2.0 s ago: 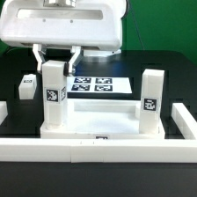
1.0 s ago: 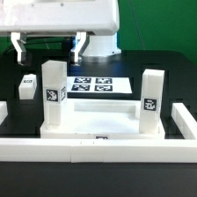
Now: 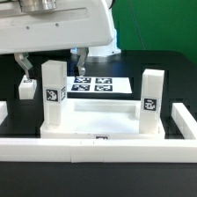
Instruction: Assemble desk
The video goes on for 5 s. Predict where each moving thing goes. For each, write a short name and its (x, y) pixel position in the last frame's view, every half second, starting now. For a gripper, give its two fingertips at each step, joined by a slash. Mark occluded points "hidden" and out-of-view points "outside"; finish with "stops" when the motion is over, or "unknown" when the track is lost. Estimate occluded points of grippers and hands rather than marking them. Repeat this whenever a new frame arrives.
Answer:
white desk leg: (55, 95) (55, 95) (54, 95) (55, 95) (66, 96) (79, 98) (83, 99) (83, 99) (83, 99) (85, 99) (86, 99)
white desk top: (102, 122) (102, 122) (103, 122) (103, 122) (109, 119) (112, 119) stops
white desk leg: (151, 102) (151, 102) (152, 102) (153, 101) (160, 94) (165, 90) (167, 89) stops
gripper: (36, 78)/(74, 76) (31, 76)/(71, 76) (42, 77)/(60, 77) (43, 77)/(59, 78) (59, 78)/(66, 81) (78, 79)/(77, 83) (76, 77)/(79, 86) (71, 78)/(93, 84) (64, 80)/(101, 80) (68, 81)/(101, 79) (75, 81)/(93, 80)

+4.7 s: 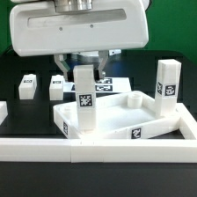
white desk leg: (86, 99) (85, 99) (90, 99) (94, 100) (99, 100) stops
white desk leg: (167, 89) (167, 89) (166, 87) (164, 85) (164, 84) stops
gripper: (75, 81)/(93, 80) (75, 81)/(93, 80) (79, 80)/(91, 82) (90, 80)/(94, 83) (90, 79)/(95, 85) (87, 80)/(112, 85) (86, 82)/(123, 82) (79, 85)/(120, 82) (83, 86)/(108, 84) (87, 86)/(105, 85) (91, 84)/(105, 86)

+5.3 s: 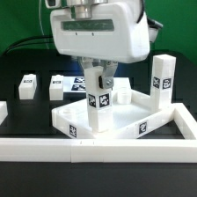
white desk leg: (99, 100) (102, 100) (104, 101) (104, 101) (104, 101) (104, 101) (105, 101) (113, 101) (120, 101) stops
white desk top: (113, 117) (113, 117) (113, 117) (113, 117) (113, 117) (113, 117) (114, 117) (116, 116) (118, 116) stops
gripper: (94, 84)/(104, 86) (99, 83)/(103, 87) (92, 83)/(114, 89) (87, 87)/(125, 89) (84, 89)/(125, 88) (95, 89)/(112, 89) (98, 88)/(115, 89) (106, 87)/(118, 90) (116, 87)/(122, 91) (113, 85)/(133, 93) (105, 88)/(143, 91)

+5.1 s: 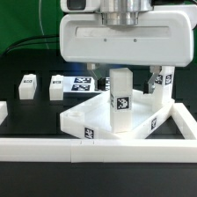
white desk leg: (121, 101) (121, 101) (123, 102) (126, 103) (140, 103) (147, 104) (149, 104) (151, 104) stops
white desk top: (118, 116) (118, 116) (118, 116) (118, 115) (124, 115) (127, 115) stops
gripper: (105, 88)/(144, 92) (104, 91)/(145, 91) (115, 91)/(133, 91) (118, 90)/(135, 92) (132, 90)/(145, 93) (145, 89)/(155, 94) (137, 87)/(166, 95) (135, 89)/(176, 91) (133, 91)/(174, 90) (140, 91)/(164, 89) (143, 91)/(161, 90)

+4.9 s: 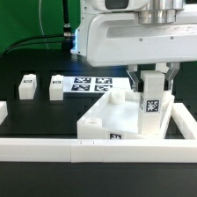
white desk leg: (151, 104) (152, 103) (149, 102) (147, 101) stops
gripper: (143, 91)/(161, 90) (145, 89)/(163, 91) (136, 85)/(150, 90) (133, 78)/(167, 86) (131, 72)/(171, 76) (134, 58)/(175, 59) (101, 50)/(138, 50) (75, 67)/(109, 67) (73, 77)/(106, 78) (72, 94)/(101, 99) (69, 108)/(98, 114)

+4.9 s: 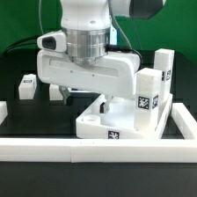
white desk leg: (147, 101) (143, 101) (135, 100) (135, 100) (136, 99) (141, 94) (150, 89) (159, 84) (150, 79) (145, 77) hidden
white desk top: (127, 113) (123, 113) (118, 112) (118, 112) (118, 112) (115, 110) (116, 109) (117, 108) (107, 107) (98, 107) (95, 108)
white desk leg: (163, 75) (160, 75) (155, 74) (155, 74) (154, 74) (144, 71) (131, 69) (119, 67) (98, 67) (75, 69) (62, 73)
white desk leg: (57, 88) (57, 88) (57, 88) (57, 88) (57, 88) (57, 88) hidden hidden hidden (54, 87) (51, 87)
gripper: (72, 105)/(101, 111) (72, 113)/(89, 117) (79, 114)/(82, 115) (79, 114)/(82, 115) (79, 114)/(81, 115) (77, 114)/(81, 115) (83, 115)/(86, 115) (90, 119)/(93, 118) (94, 121)/(96, 120) (91, 123)/(93, 121) (109, 128)/(109, 126)

